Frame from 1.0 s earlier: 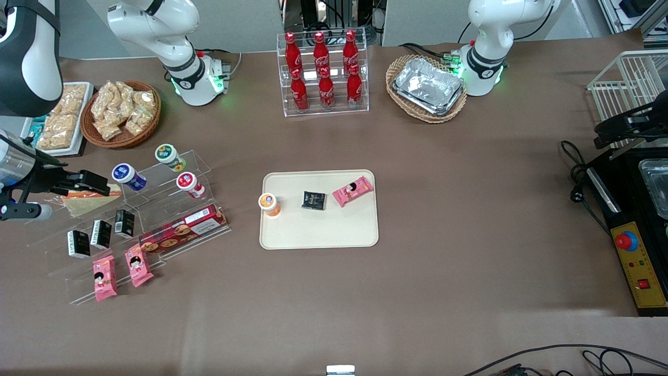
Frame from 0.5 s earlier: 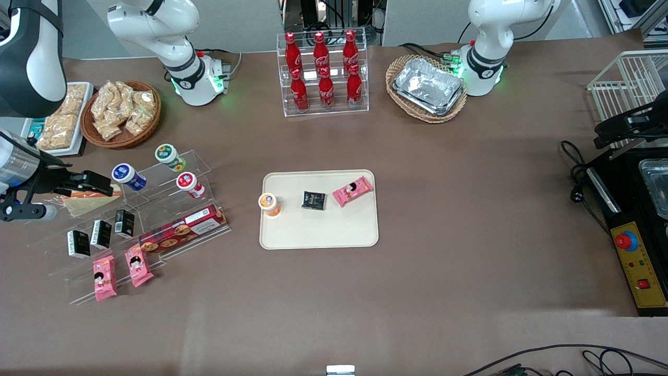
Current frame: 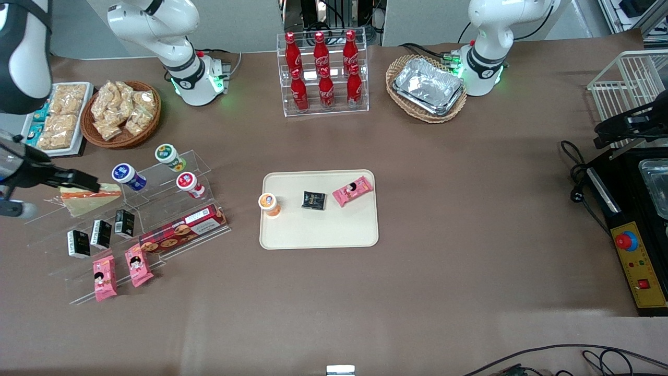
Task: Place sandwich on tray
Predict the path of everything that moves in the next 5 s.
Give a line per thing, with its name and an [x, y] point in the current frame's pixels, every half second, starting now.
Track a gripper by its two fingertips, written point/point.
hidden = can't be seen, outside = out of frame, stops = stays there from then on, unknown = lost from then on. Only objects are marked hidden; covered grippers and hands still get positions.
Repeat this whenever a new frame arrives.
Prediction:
wrapped triangular sandwich: [89, 196] [89, 196] [89, 196] [89, 196] [89, 196] [89, 196] [90, 194] [76, 193] [66, 181] [112, 165] [217, 173]
gripper: [62, 183]/[99, 189] [25, 165]/[50, 189] [31, 160]/[36, 194] [55, 170]/[58, 202] [70, 169]/[72, 199] [81, 175]/[83, 203] [85, 184]/[87, 199] [82, 188]/[83, 198] [44, 170]/[45, 178] [97, 160]/[99, 167] [228, 161]/[228, 168]

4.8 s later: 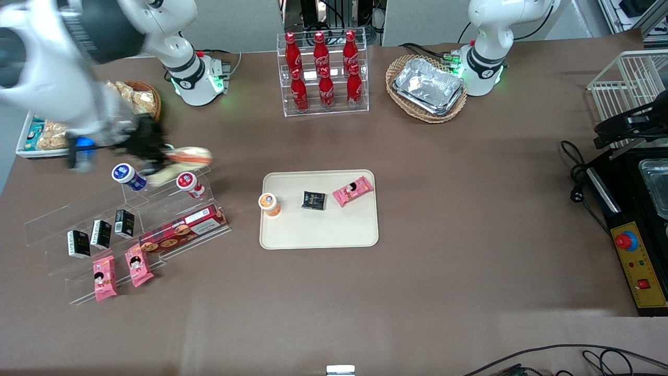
wrapped triangular sandwich: [177, 164] [270, 184] [307, 200] [317, 210] [316, 215] [314, 221] [314, 226] stops
gripper: [176, 156]/[177, 163] [272, 176]/[271, 183] [309, 195]/[308, 201] [318, 204]/[318, 210] [318, 206]/[318, 212] [313, 214]/[313, 219] [313, 220]/[314, 226] [316, 220]/[317, 226] [310, 218]/[310, 238] [302, 216]/[300, 244] [266, 205]/[266, 237]

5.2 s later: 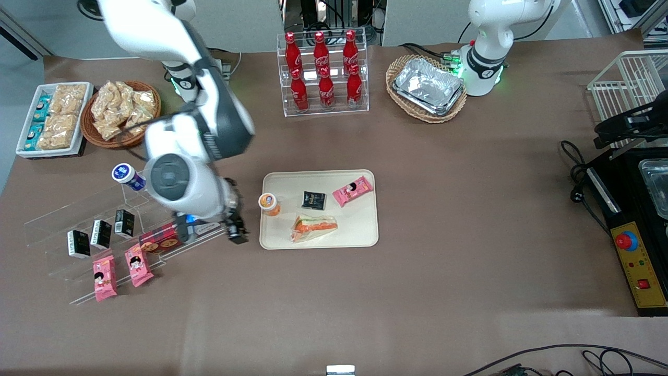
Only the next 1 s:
gripper: [239, 200]/[246, 233] [162, 198]/[189, 219] [100, 197]/[134, 205]

